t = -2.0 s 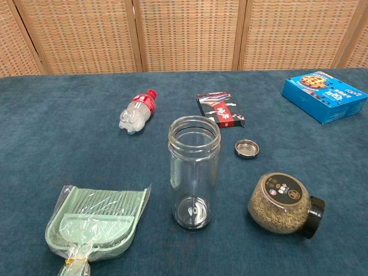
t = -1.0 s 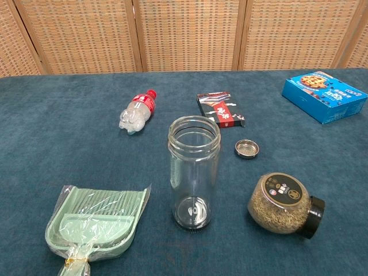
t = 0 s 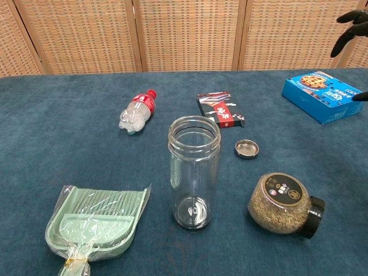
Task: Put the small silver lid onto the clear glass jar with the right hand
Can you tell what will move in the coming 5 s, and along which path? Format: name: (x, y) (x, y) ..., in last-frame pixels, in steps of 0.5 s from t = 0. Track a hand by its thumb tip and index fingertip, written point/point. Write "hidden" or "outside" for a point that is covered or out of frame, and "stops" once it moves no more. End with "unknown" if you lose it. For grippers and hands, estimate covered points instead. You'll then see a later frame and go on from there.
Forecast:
small silver strainer lid: (247, 149) (247, 149) (247, 149) (247, 149) (247, 149) (247, 149) (247, 149) (247, 149) (246, 150) (246, 149) (250, 140)
right robot hand: (353, 98)/(332, 56) (309, 120)/(293, 90) (283, 130)/(274, 110) (265, 131)/(258, 122) (256, 137)/(249, 128) (251, 141)/(244, 132) (248, 145)/(241, 137) (250, 147)/(246, 139) (248, 145)/(247, 141) (248, 144)/(247, 140) (251, 134)/(250, 131)

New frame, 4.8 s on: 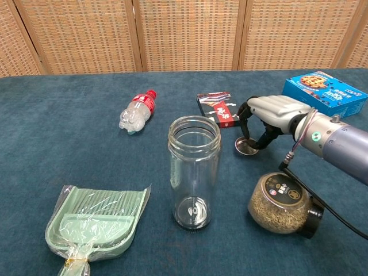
small silver strainer lid: (247, 146) (255, 130) (265, 110) (279, 83) (286, 61) (286, 58) (281, 67) (269, 76) (244, 89) (237, 98) (234, 96)
right robot hand: (247, 141)/(247, 138) (256, 124)/(255, 121) (266, 103)/(266, 99) (280, 74)/(280, 70) (289, 49)/(289, 45) (290, 46)/(291, 42) (284, 55)/(285, 51) (273, 64)/(274, 60) (247, 77)/(248, 72) (239, 87)/(240, 82) (236, 84)/(237, 80)

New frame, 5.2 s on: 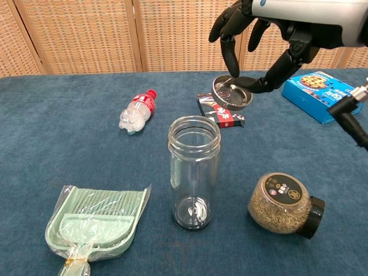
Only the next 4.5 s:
small silver strainer lid: (232, 93) (218, 99) (202, 108) (188, 114) (185, 121) (191, 131) (193, 138) stops
right robot hand: (235, 81)/(235, 76) (221, 86)/(222, 82) (205, 95)/(206, 91) (189, 101)/(191, 97) (185, 109)/(187, 105) (192, 120)/(191, 113) (198, 133)/(184, 111) (216, 118)/(190, 84) (280, 91)/(243, 34) outside

